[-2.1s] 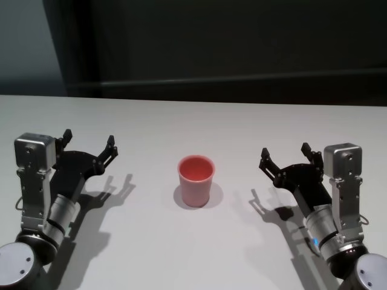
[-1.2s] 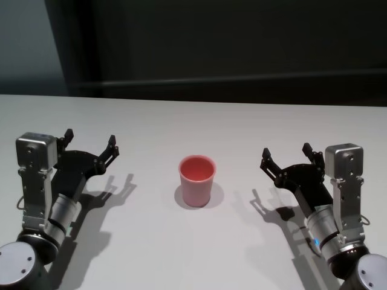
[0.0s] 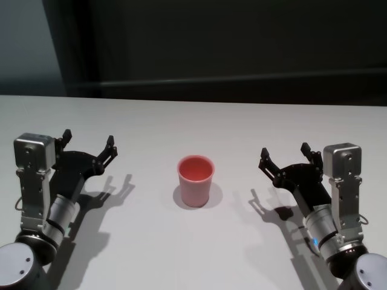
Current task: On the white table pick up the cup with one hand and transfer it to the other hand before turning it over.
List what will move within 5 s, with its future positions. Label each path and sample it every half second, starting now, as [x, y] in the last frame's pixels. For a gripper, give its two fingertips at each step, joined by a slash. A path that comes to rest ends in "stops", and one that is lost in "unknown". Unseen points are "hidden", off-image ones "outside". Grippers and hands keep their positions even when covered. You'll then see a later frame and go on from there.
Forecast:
robot's left gripper: [68, 128]/[108, 134] [68, 128]/[108, 134] [68, 128]/[108, 134] [68, 128]/[108, 134] [68, 128]/[108, 134] [66, 127]/[106, 133] [59, 119]/[100, 126] [55, 96]/[96, 110] [59, 65]/[98, 91] [77, 39]/[109, 78] [107, 34]/[127, 83]

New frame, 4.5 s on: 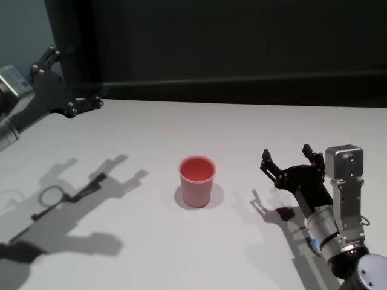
robot's left gripper: [77, 39]/[109, 78] [107, 34]/[127, 83] [136, 46]/[140, 98] [157, 67]/[147, 116] [168, 88]/[148, 131] [177, 108]/[152, 145] [189, 128]/[160, 159] [197, 149]/[165, 175] [202, 160]/[170, 184] [204, 165]/[172, 188] [207, 171]/[176, 195]

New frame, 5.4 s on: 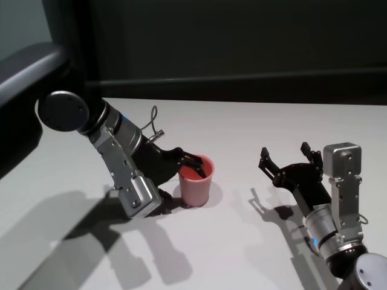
pink plastic cup: [196, 180] [196, 180] [196, 180] [196, 180] [196, 180] [196, 180] [194, 180] [193, 177] [195, 168] [199, 128] [207, 86]
robot's left gripper: [211, 173]/[180, 198] [211, 172]/[180, 196] [205, 174]/[174, 197] [205, 176]/[173, 197] [205, 176]/[174, 196] [201, 178]/[178, 194] [195, 182]/[183, 190] [190, 184]/[186, 187] [192, 176]/[190, 178] [198, 140]/[196, 143] [208, 94]/[207, 97]

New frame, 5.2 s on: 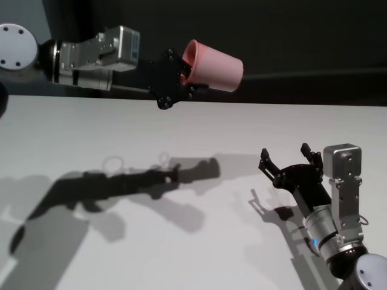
pink plastic cup: [212, 68] [224, 44] [234, 42] [240, 47] [239, 47] [239, 46] [237, 47] [235, 50] stops
robot's left gripper: [214, 77]/[214, 81] [227, 52]/[227, 55] [236, 55]/[236, 58] [241, 53]/[241, 56] [242, 50]/[243, 53] [241, 53]/[242, 56] [239, 57]/[239, 60] [236, 59]/[236, 62] stops
robot's right gripper: [266, 149]/[304, 145] [266, 149]/[304, 145] [266, 149]/[304, 145] [266, 149]/[304, 145] [266, 149]/[304, 145] [266, 149]/[304, 145] [266, 149]/[304, 145] [266, 149]/[304, 145] [266, 149]/[304, 145] [270, 146]/[308, 141] [279, 131]/[317, 128]

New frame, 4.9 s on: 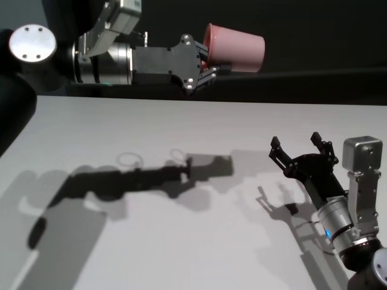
robot's right gripper: [277, 135]/[315, 131] [287, 114]/[322, 115] [288, 94]/[319, 99] [285, 80]/[310, 88] [292, 71]/[310, 83] [302, 60]/[315, 76] [303, 50]/[314, 69] [299, 48]/[312, 67] [305, 48]/[311, 69] [310, 51]/[305, 75] [302, 53]/[291, 77]

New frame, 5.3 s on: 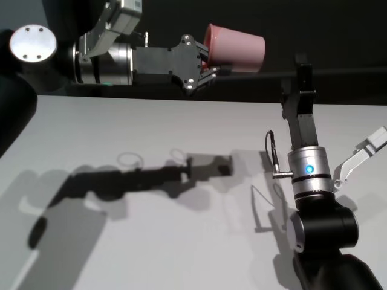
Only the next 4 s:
robot's right gripper: [292, 52]/[279, 76] [276, 46]/[262, 70] [269, 40]/[254, 63] [268, 37]/[252, 59] [265, 34]/[248, 57] [259, 33]/[242, 55] [256, 31]/[239, 54] stops

